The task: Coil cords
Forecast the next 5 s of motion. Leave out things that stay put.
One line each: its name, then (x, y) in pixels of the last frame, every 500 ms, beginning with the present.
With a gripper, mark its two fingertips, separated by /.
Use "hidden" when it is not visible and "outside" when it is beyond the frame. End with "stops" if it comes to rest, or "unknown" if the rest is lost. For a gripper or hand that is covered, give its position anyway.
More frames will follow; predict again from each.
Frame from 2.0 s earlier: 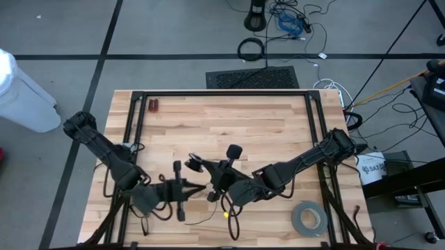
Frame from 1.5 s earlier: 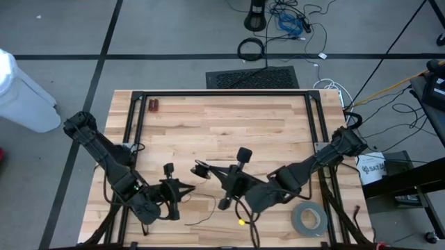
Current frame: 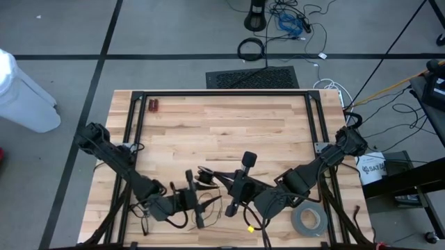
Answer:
black power adapter with thin cord: (206, 190) (207, 190) (208, 191) (209, 192) (210, 192) (210, 191) (213, 190) (216, 188) (220, 186) stops
robot's left gripper: (219, 187)/(221, 196) (212, 175)/(213, 175) (201, 174)/(201, 174) (199, 175)/(199, 175) (197, 176)/(197, 176) (196, 177)/(197, 180) (200, 186)/(200, 190) (213, 191)/(214, 202) (224, 197)/(224, 208) (229, 193)/(228, 206) (229, 196)/(227, 203)
robot's right gripper: (214, 172)/(214, 172) (216, 174)/(216, 174) (222, 178)/(222, 178) (224, 178)/(224, 178) (221, 176)/(221, 176) (220, 175)/(220, 175) (220, 175)/(220, 175) (227, 173)/(227, 173) (231, 169)/(231, 169) stops

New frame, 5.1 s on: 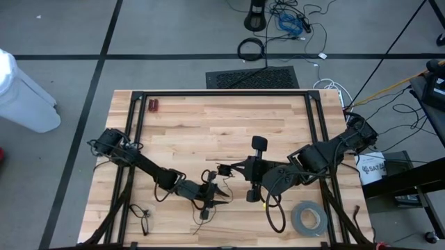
black power adapter with thin cord: (219, 183) (219, 185) (215, 185) (209, 182) (203, 179) (202, 174) (201, 168) (201, 167) (202, 171) (203, 175) (205, 178)
robot's left gripper: (229, 197)/(227, 203) (226, 195)/(226, 195) (199, 173)/(199, 173) (181, 155)/(181, 155) (184, 154)/(184, 154) (191, 155)/(191, 155) (199, 165)/(199, 165) (204, 175)/(204, 175) (210, 178)/(210, 178) (209, 178)/(209, 178) (206, 183)/(206, 189)
robot's right gripper: (232, 166)/(232, 166) (233, 166)/(233, 166) (239, 172)/(239, 172) (235, 179)/(235, 179) (222, 170)/(222, 170) (215, 161)/(215, 161) (203, 150)/(203, 150) (204, 149)/(204, 149) (204, 153)/(204, 153) (211, 163)/(211, 163) (216, 169)/(216, 169)

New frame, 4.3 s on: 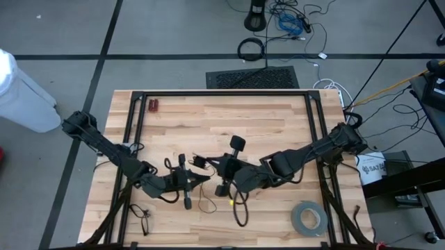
black power adapter with thin cord: (202, 174) (204, 177) (206, 179) (208, 181) (208, 181) (207, 179) (208, 181) (208, 183) (207, 183) stops
robot's left gripper: (210, 177)/(210, 177) (207, 181)/(207, 182) (206, 181)/(206, 192) (200, 186)/(199, 199) (205, 194)/(204, 205) (202, 197)/(202, 198) (196, 189)/(196, 189) (189, 190)/(189, 192) (187, 191)/(186, 200) (184, 181)/(184, 192) (191, 186)/(191, 198)
robot's right gripper: (207, 158)/(207, 158) (215, 167)/(215, 167) (216, 169)/(216, 169) (218, 168)/(218, 168) (218, 168)/(218, 168) (217, 164)/(217, 164) (217, 171)/(217, 171) (219, 170)/(219, 170) (219, 169)/(219, 169) (219, 171)/(219, 171) (217, 174)/(217, 174)

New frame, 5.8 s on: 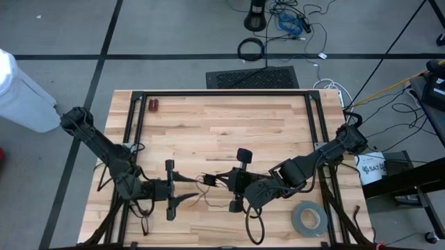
robot's left gripper: (198, 182)/(198, 194) (200, 180)/(201, 192) (200, 181)/(200, 193) (202, 183)/(202, 191) (203, 184)/(203, 185) (201, 186)/(201, 186) (199, 189)/(199, 189) (196, 188)/(196, 188) (194, 186)/(194, 186) (193, 192)/(193, 192) (194, 191)/(194, 191)
robot's right gripper: (217, 175)/(217, 175) (216, 175)/(216, 175) (215, 175)/(215, 175) (214, 175)/(214, 175) (214, 174)/(214, 174) (217, 180)/(217, 175) (227, 197)/(227, 189) (219, 198)/(219, 190) (216, 191)/(217, 184) (209, 186)/(209, 179) (209, 190)/(210, 179)

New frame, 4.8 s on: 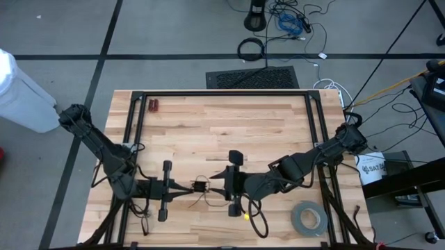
robot's left gripper: (193, 191)/(193, 192) (194, 192)/(194, 192) (195, 191)/(195, 192) (195, 191)/(195, 191) (195, 190)/(194, 193) (188, 182)/(187, 193) (190, 175)/(191, 185) (210, 186)/(209, 197) (215, 197)/(211, 213) (224, 197)/(223, 210) (218, 197)/(218, 198)
robot's right gripper: (209, 188)/(210, 179) (208, 190)/(208, 178) (208, 187)/(209, 176) (207, 183)/(207, 182) (206, 184)/(206, 184) (207, 183)/(207, 183) (212, 178)/(212, 178) (209, 175)/(209, 175) (209, 175)/(209, 175) (209, 175)/(209, 175) (220, 177)/(220, 177)

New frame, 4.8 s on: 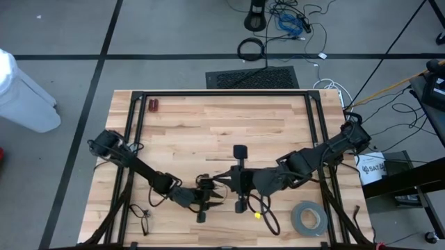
black power adapter with thin cord: (208, 187) (211, 184) (209, 184) (206, 183) (204, 180) (200, 175) (196, 169) (197, 171) (200, 176) (201, 180) (201, 180)
robot's left gripper: (223, 198)/(222, 204) (210, 191)/(210, 191) (188, 180)/(188, 180) (169, 197)/(169, 197) (162, 185)/(162, 185) (165, 174)/(165, 174) (192, 180)/(192, 180) (204, 185)/(204, 185) (188, 199)/(188, 202) (177, 194)/(177, 207) (176, 184)/(178, 197)
robot's right gripper: (213, 177)/(213, 177) (221, 178)/(221, 178) (223, 177)/(223, 177) (228, 171)/(228, 171) (229, 175)/(229, 175) (215, 166)/(215, 166) (200, 156)/(200, 156) (200, 158)/(200, 158) (205, 159)/(205, 159) (209, 162)/(209, 162) (210, 163)/(210, 163)

